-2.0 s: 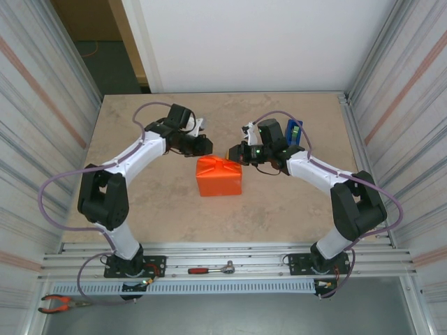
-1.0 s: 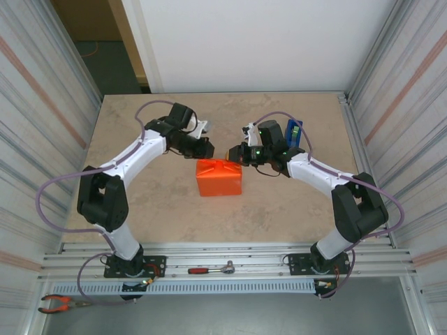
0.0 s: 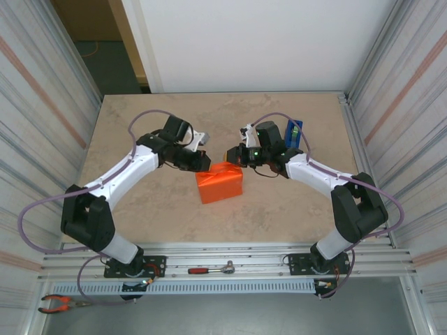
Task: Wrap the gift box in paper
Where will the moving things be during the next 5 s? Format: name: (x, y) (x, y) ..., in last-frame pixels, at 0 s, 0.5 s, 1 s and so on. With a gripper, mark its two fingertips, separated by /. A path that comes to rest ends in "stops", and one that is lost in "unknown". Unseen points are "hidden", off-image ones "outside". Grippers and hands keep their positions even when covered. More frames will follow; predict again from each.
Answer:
robot's left gripper: (209, 167)/(211, 168) (211, 171)/(212, 171) (213, 174)/(214, 174) (213, 175)/(214, 175) (212, 163)/(215, 164) (216, 175)/(219, 176) (216, 176)/(218, 177) (216, 176)/(218, 176) (217, 168)/(219, 169) (217, 177)/(219, 178) (218, 177)/(219, 177)
robot's right gripper: (224, 159)/(224, 159) (224, 159)/(224, 159) (220, 157)/(220, 157) (219, 169)/(219, 169) (219, 168)/(219, 168) (218, 167)/(219, 167) (217, 157)/(218, 157) (223, 173)/(223, 173) (224, 175)/(224, 175) (224, 175)/(224, 175) (240, 141)/(244, 144)

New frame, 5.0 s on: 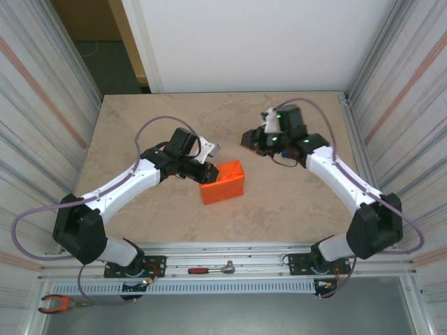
piece of clear tape: hidden hidden hidden hidden hidden (293, 143) (293, 146) (292, 148) (290, 151) (287, 153) (282, 151)
robot's right gripper: (239, 142)/(243, 144) (300, 124)/(306, 135) (301, 131)/(305, 139) (294, 134)/(297, 141) (293, 137)/(296, 142) (293, 139)/(294, 139) (295, 137)/(295, 138) (293, 149)/(293, 149) (292, 153)/(292, 153) (289, 154)/(289, 154) (284, 155)/(284, 155)

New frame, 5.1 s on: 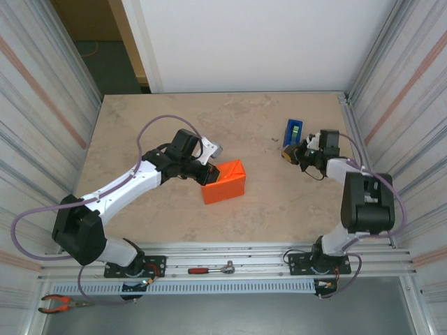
piece of clear tape: (281, 151) (245, 154) (231, 160) (226, 165) (226, 168) stops
robot's left gripper: (219, 177)/(219, 177) (219, 177)/(219, 177) (219, 177)/(219, 177) (219, 177)/(219, 177) (219, 176)/(220, 177) (219, 176)/(219, 176) (222, 164)/(222, 164) (225, 166)/(225, 166) (225, 164)/(226, 164) (228, 163)/(228, 163) (214, 156)/(214, 156)
robot's right gripper: (282, 151)/(282, 151) (245, 154)/(245, 154) (232, 164)/(232, 164) (227, 166)/(227, 167) (226, 172)/(226, 172) stops

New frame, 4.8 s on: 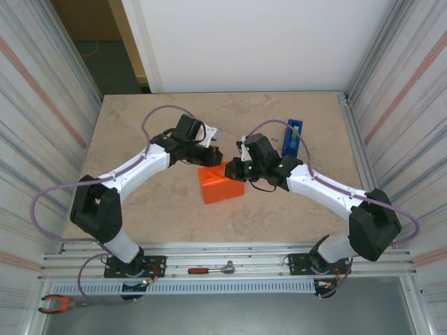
robot's left gripper: (222, 160)/(222, 160) (215, 160)/(215, 160) (221, 171)/(222, 171) (220, 177)/(220, 177) stops

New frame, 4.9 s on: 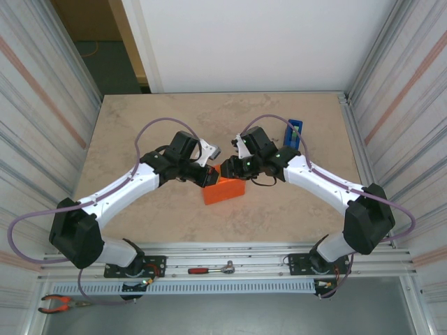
robot's right gripper: (220, 173)/(227, 174) (220, 174)/(227, 174) (223, 174)/(230, 174) (228, 162)/(228, 162) (221, 166)/(221, 166) (223, 170)/(223, 170) (225, 178)/(225, 178) (226, 183)/(226, 183) (226, 183)/(226, 183) (228, 185)/(228, 185) (228, 186)/(228, 186)

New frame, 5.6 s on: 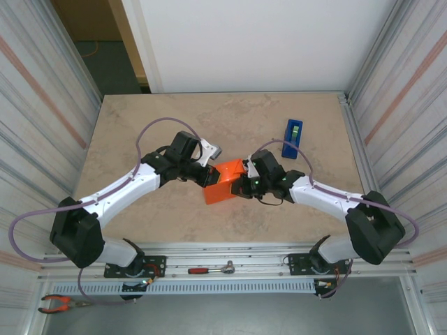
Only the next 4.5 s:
orange wrapped gift box: (223, 181) (223, 181) (223, 181) (223, 181) (222, 177) (222, 166) (221, 156) (221, 152) (221, 149) (221, 148)
robot's left gripper: (220, 178)/(220, 178) (222, 168)/(228, 171) (201, 163)/(214, 167) (182, 199)/(200, 201) (190, 213)/(210, 216) (190, 194)/(210, 193) (180, 151)/(200, 148) (151, 139)/(175, 138) (127, 160)/(153, 160) (140, 157)/(164, 160)
robot's right gripper: (230, 190)/(231, 190) (239, 185)/(239, 185) (242, 172)/(250, 175) (243, 181)/(256, 184) (244, 198)/(260, 199) (240, 191)/(256, 192) (237, 152)/(252, 158) (283, 141)/(304, 151) (312, 153)/(335, 163) (307, 157)/(330, 163)

